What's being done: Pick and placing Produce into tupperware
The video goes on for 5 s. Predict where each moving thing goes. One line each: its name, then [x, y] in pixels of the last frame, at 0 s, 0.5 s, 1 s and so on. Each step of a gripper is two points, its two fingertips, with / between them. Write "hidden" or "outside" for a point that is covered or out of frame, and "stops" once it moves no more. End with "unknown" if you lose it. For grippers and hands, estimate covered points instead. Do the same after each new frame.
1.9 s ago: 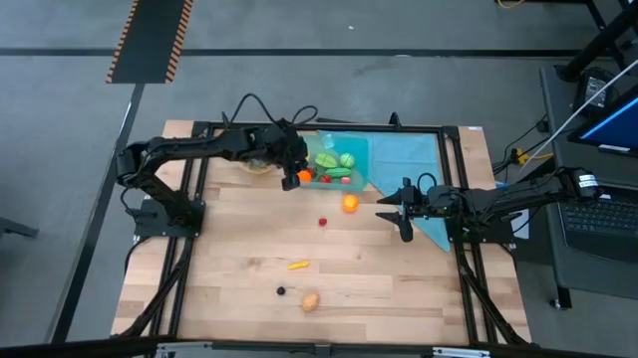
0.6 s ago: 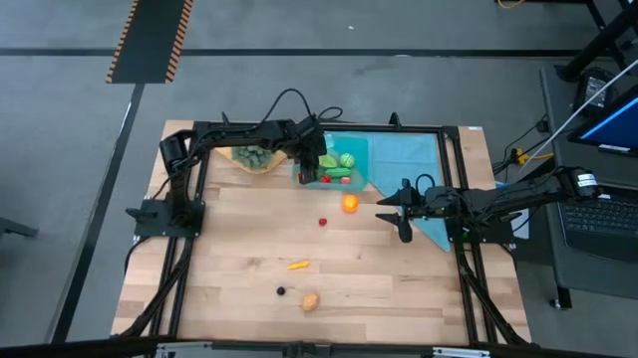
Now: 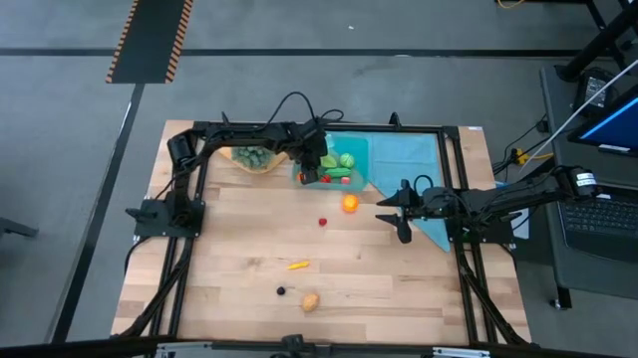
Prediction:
robot's left gripper: [316, 163]/[317, 168] [315, 162]/[316, 168] [312, 156]/[313, 164] [307, 150]/[307, 159] [274, 164]/[275, 175] [262, 181]/[262, 190] [264, 200]/[263, 208] stops
robot's right gripper: [375, 216]/[377, 205] [375, 217]/[376, 205] [375, 217]/[376, 205] [375, 216]/[376, 205] [374, 216]/[376, 205] [374, 215]/[375, 204] [374, 221]/[374, 209] [368, 226]/[369, 209] [359, 227]/[363, 210] [348, 222]/[354, 206] [339, 217]/[347, 201]

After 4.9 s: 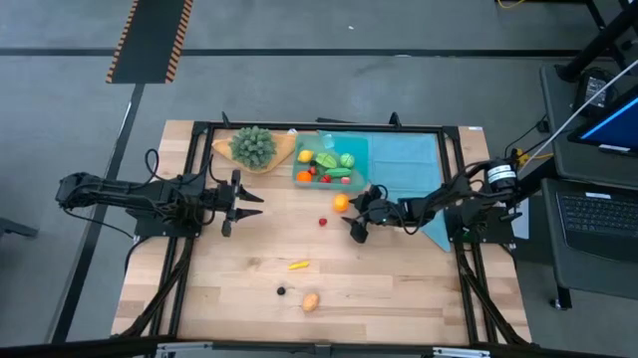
orange: [341, 202] [336, 205] [334, 206] [334, 206] [335, 206] [340, 201] [344, 197] [351, 192] [367, 187] [381, 182] [383, 178]
robot's right gripper: [342, 218]/[349, 202] [333, 216]/[341, 201] [327, 214]/[336, 199] [327, 213]/[335, 199] [327, 212]/[335, 200] [327, 211]/[334, 200] [327, 211]/[334, 199] [345, 199]/[352, 187] [362, 192]/[367, 178] [372, 189]/[378, 175] [376, 188]/[381, 173]

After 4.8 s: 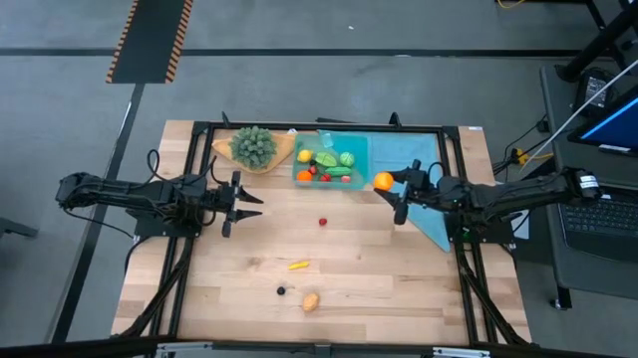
orange: [383, 181] [382, 174] [380, 169] [371, 171] [363, 166] [359, 156] [357, 147] [352, 150] [348, 160] [348, 166] [349, 167]
robot's right gripper: [375, 189]/[380, 174] [375, 184]/[381, 168] [374, 178]/[379, 162] [364, 180]/[369, 166] [359, 178]/[364, 164] [353, 164]/[359, 151] [351, 154]/[359, 143] [346, 157]/[353, 146] [343, 171]/[350, 160] [344, 176]/[350, 165] [344, 177]/[351, 166]

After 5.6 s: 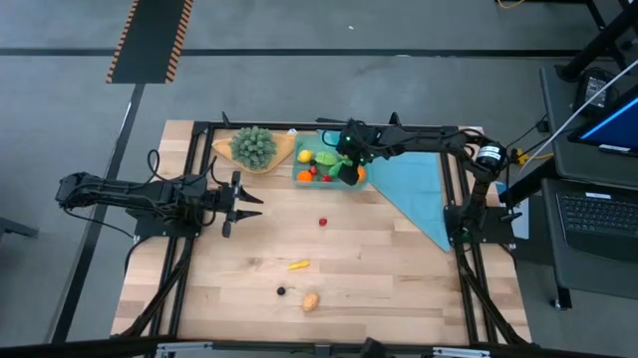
robot's left gripper: [264, 204]/[262, 213] [264, 204]/[262, 213] [264, 204]/[262, 213] [264, 204]/[262, 213] [264, 204]/[262, 213] [264, 203]/[263, 212] [263, 213]/[260, 222] [263, 226]/[261, 236] [279, 246]/[278, 256] [282, 254]/[282, 264] [286, 253]/[287, 264]
robot's right gripper: [342, 171]/[349, 156] [332, 159]/[341, 145] [330, 172]/[337, 156] [349, 184]/[355, 166] [369, 192]/[373, 173] stops

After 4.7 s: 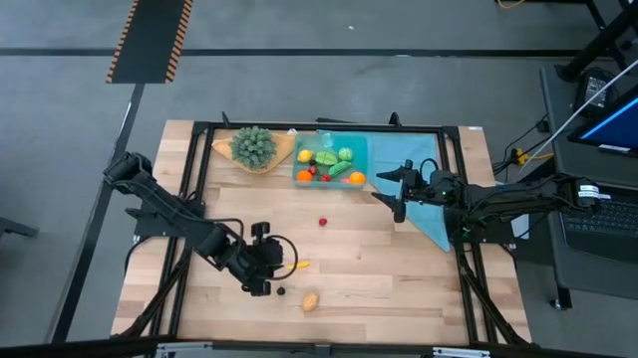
yellow baby corn: [298, 265] [298, 265] [298, 265] [298, 265] hidden [300, 269] [299, 267] [296, 261] [288, 239] [281, 224] [277, 211]
robot's left gripper: [283, 254]/[283, 265] [289, 252]/[289, 262] [299, 260]/[299, 269] [297, 264]/[298, 273] [297, 265]/[298, 274] [298, 266]/[298, 273] [299, 266]/[299, 267] [297, 264]/[297, 264] [286, 237]/[286, 237] [275, 222]/[275, 222] [279, 214]/[279, 215]

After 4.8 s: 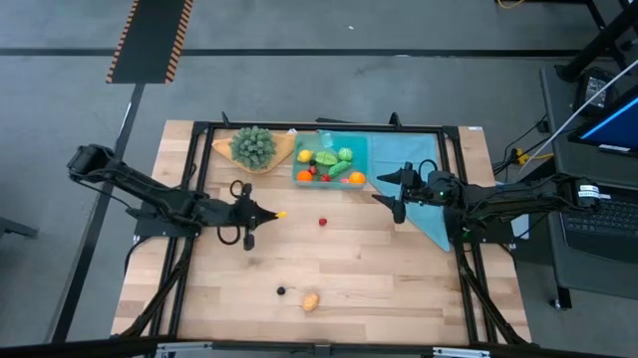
yellow baby corn: [277, 216] [276, 203] [275, 190] [275, 185] [279, 179] [296, 170] [314, 161] [315, 160] [313, 161] [315, 168] [318, 173]
robot's left gripper: [279, 216]/[279, 217] [278, 210]/[278, 211] [278, 192]/[278, 192] [278, 186]/[278, 186] [281, 179]/[281, 180] [307, 167]/[307, 168] [318, 159]/[318, 159] [313, 160]/[313, 160] [312, 161]/[312, 162] [315, 169]/[315, 170] [317, 168]/[318, 171]

